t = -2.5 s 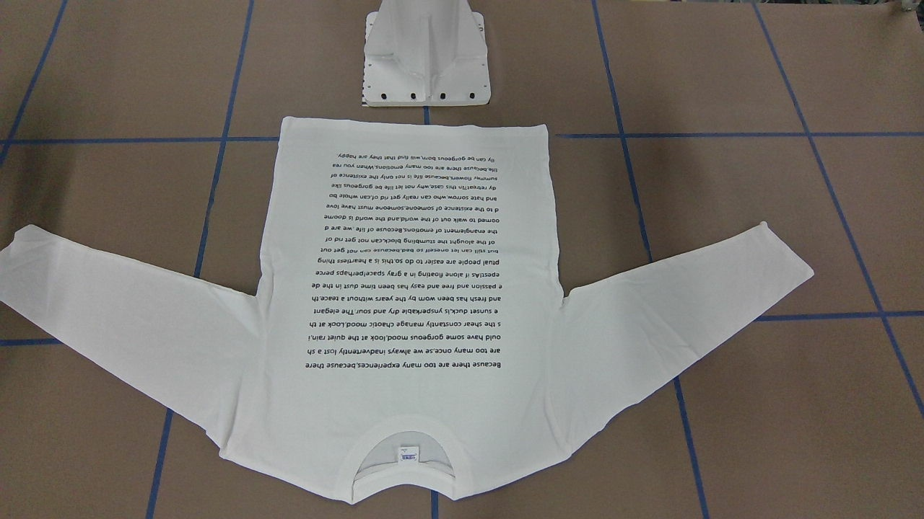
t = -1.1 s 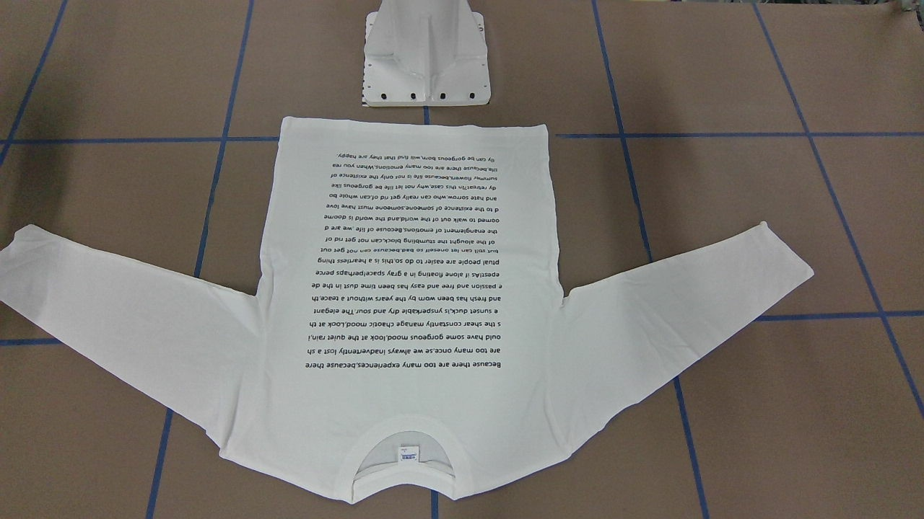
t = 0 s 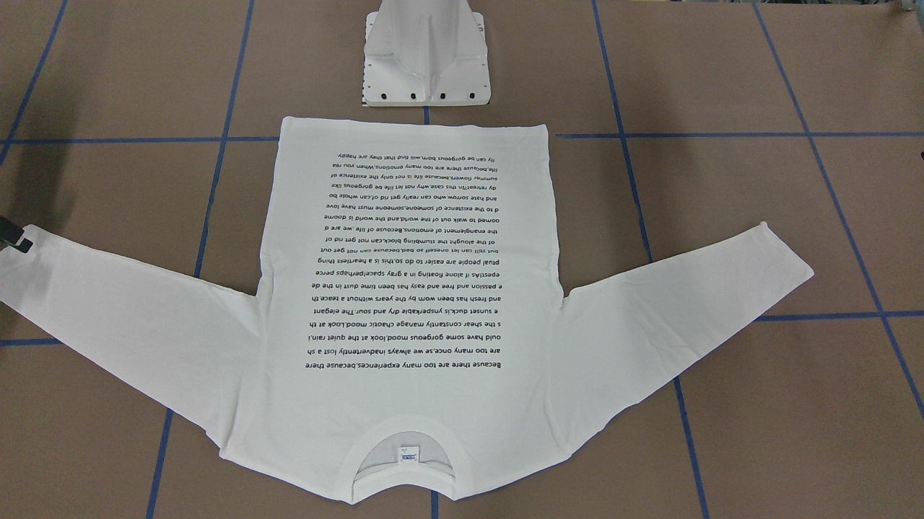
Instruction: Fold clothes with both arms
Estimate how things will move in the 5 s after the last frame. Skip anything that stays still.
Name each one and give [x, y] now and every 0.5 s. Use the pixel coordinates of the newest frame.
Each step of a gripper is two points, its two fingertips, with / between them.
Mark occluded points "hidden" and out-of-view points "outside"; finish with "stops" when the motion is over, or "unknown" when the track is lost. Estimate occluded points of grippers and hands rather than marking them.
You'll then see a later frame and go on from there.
white long-sleeve printed shirt: [404, 314] [404, 314] [404, 314] [404, 314] [404, 314] [406, 315] [409, 316] [424, 316] [441, 317] stops
robot's left gripper: outside outside/[923, 159] outside/[923, 158] outside/[922, 156] outside/[922, 156] outside/[921, 153] outside/[914, 143] outside/[912, 139] stops
robot's right gripper: [28, 249]/outside [22, 270]/outside [10, 270]/outside [4, 271]/outside outside outside [56, 268]/[56, 268] [242, 293]/[242, 293] [476, 301]/[476, 301] [538, 291]/[538, 291] [552, 289]/[552, 289]

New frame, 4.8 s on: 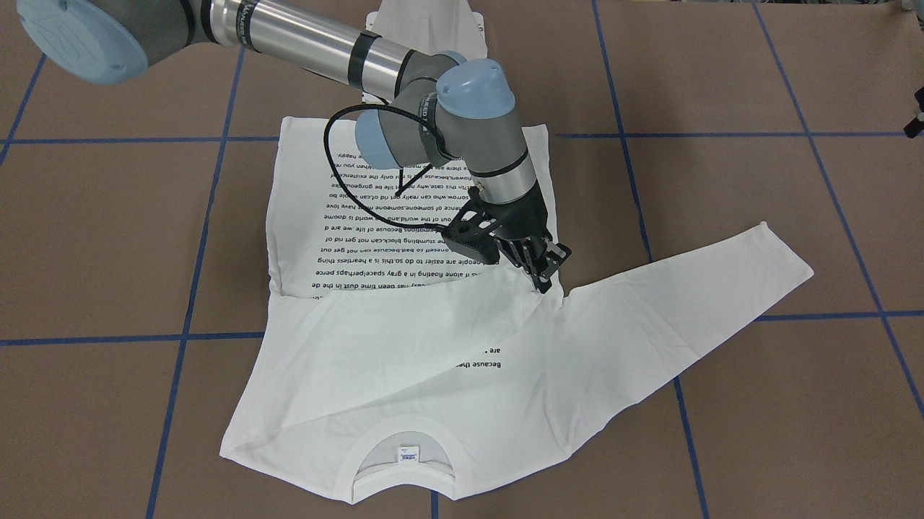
robot's left gripper: outside/[909, 136] outside/[907, 138] outside/[905, 149] [917, 201]/[872, 192] [852, 233]/[813, 226] [824, 253]/[790, 248] [816, 264]/[785, 259] [811, 268]/[782, 263] [797, 267]/[789, 266] [775, 268]/[774, 268] [654, 271]/[653, 271]
robot's right gripper: [548, 290]/[548, 290] [553, 288]/[552, 288] [576, 289]/[538, 275] [517, 275]/[476, 260] [391, 263]/[355, 250] [360, 262]/[326, 249] [356, 264]/[323, 250] [356, 264]/[323, 250] [357, 263]/[324, 250] [348, 258]/[315, 245] [213, 266]/[182, 253]

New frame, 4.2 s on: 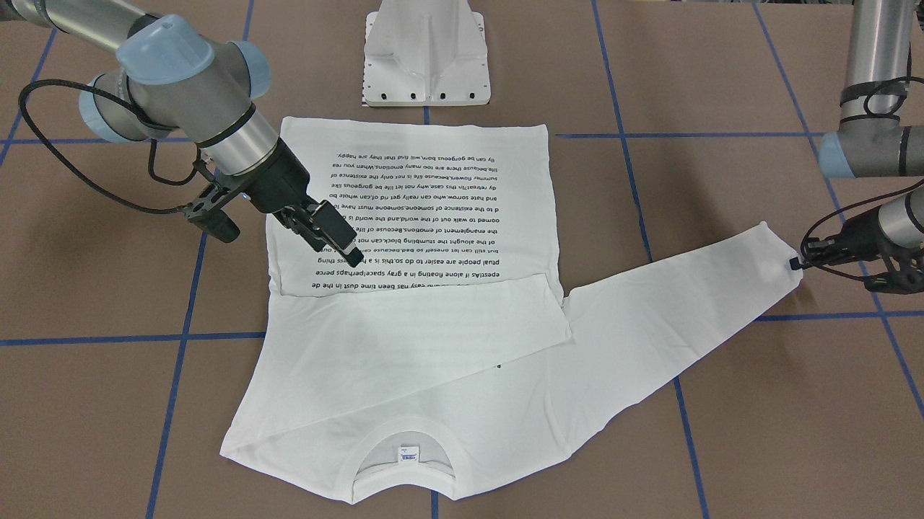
white long-sleeve printed shirt: [443, 317] [433, 317] [423, 317] [416, 317] [412, 315] stops
robot's left gripper: [789, 267]/[788, 267] [743, 272]/[742, 272] [556, 261]/[555, 261] [381, 278]/[380, 278] [320, 277]/[318, 277] [296, 278]/[295, 278] [280, 281]/[278, 282] [275, 285]/[272, 285] [297, 267]/[262, 273] [358, 235]/[327, 238] [443, 202]/[409, 198]
robot's right gripper: [357, 263]/[324, 250] [302, 259]/[270, 245] [145, 273]/[113, 260] [85, 275]/[55, 260] [51, 270]/[19, 257] [44, 266]/[13, 252] [42, 264]/[11, 250] [42, 265]/[11, 250] [69, 257]/[39, 244] [182, 210]/[151, 197] [274, 155]/[245, 143]

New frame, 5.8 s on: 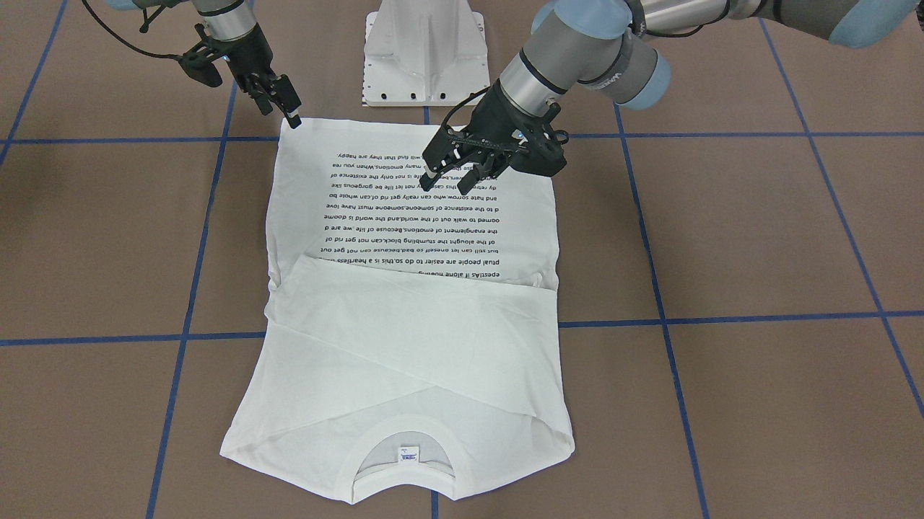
robot's left gripper: [460, 195]/[426, 190] [466, 199]/[432, 195] [468, 199]/[433, 196] [468, 200]/[434, 196] [478, 198]/[445, 195] [482, 196]/[449, 193] [483, 196]/[450, 193] [487, 197]/[454, 195] stops
robot's right gripper: [299, 121]/[274, 108] [298, 122]/[274, 110] [298, 123]/[278, 113] [297, 123]/[280, 114] [296, 121]/[283, 114] [296, 118]/[288, 114] [292, 116]/[291, 116] [296, 117]/[288, 113] stops

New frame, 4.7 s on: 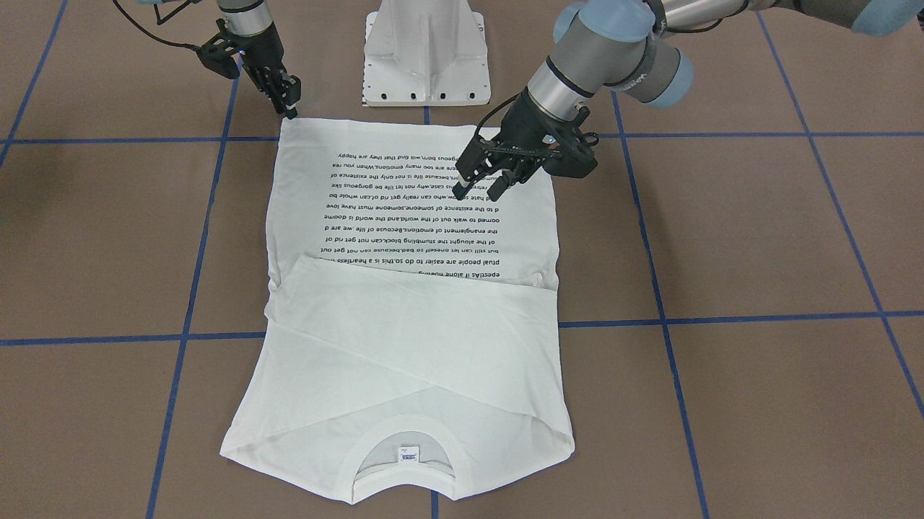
robot's left gripper: [489, 200]/[456, 198] [489, 200]/[456, 198] [489, 200]/[456, 198] [488, 199]/[456, 197] [495, 199]/[463, 197] [504, 196]/[473, 193] [505, 197]/[474, 194] [505, 197]/[474, 194] [505, 197]/[474, 194] [504, 195]/[473, 193] [530, 174]/[501, 173]
robot's right gripper: [293, 120]/[283, 114] [293, 120]/[282, 114] [292, 118]/[287, 116] [293, 115]/[292, 115] [294, 120]/[291, 118] [314, 128]/[294, 116] [304, 133]/[284, 120] [297, 136]/[278, 123] [292, 133]/[285, 127] [290, 125]/[289, 124] [289, 114]/[288, 114]

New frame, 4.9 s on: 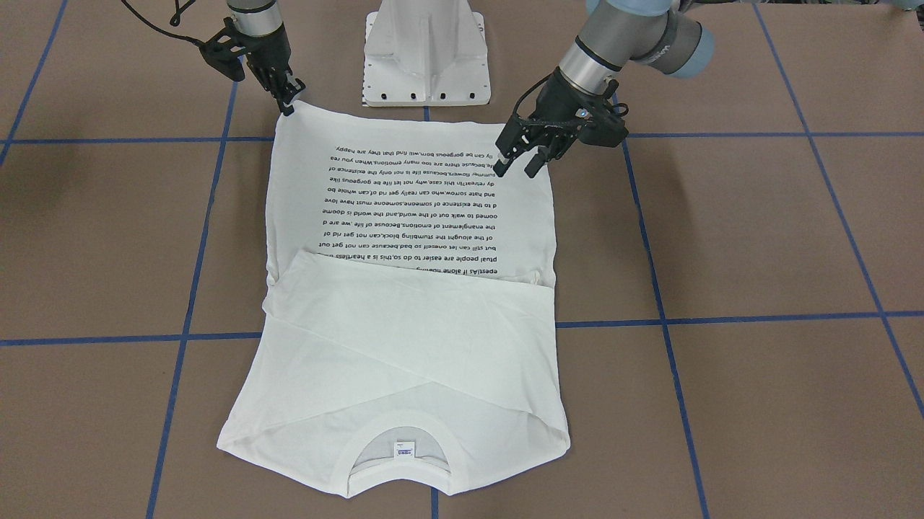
white long-sleeve printed shirt: [404, 306] [403, 303] [403, 301] [403, 301] [403, 301] [404, 300] [405, 296] [409, 288] [411, 283] [411, 303] [411, 323]
robot's left gripper: [525, 179]/[496, 177] [552, 155]/[524, 158] [554, 140]/[526, 146] [549, 128]/[522, 134] [545, 128]/[525, 133] [534, 128]/[533, 128] [526, 87]/[526, 87] [519, 50]/[519, 50] [528, 126]/[528, 126] [568, 260]/[568, 260] [570, 356]/[570, 356]
robot's right gripper: [289, 116]/[288, 115] [291, 110]/[290, 109] [291, 110]/[290, 109] [292, 110]/[291, 110] [293, 110]/[292, 110] [294, 111]/[292, 110] [296, 99]/[295, 99] [295, 96]/[294, 95] [282, 159]/[281, 159] [253, 299]/[252, 297] [250, 377]/[249, 375]

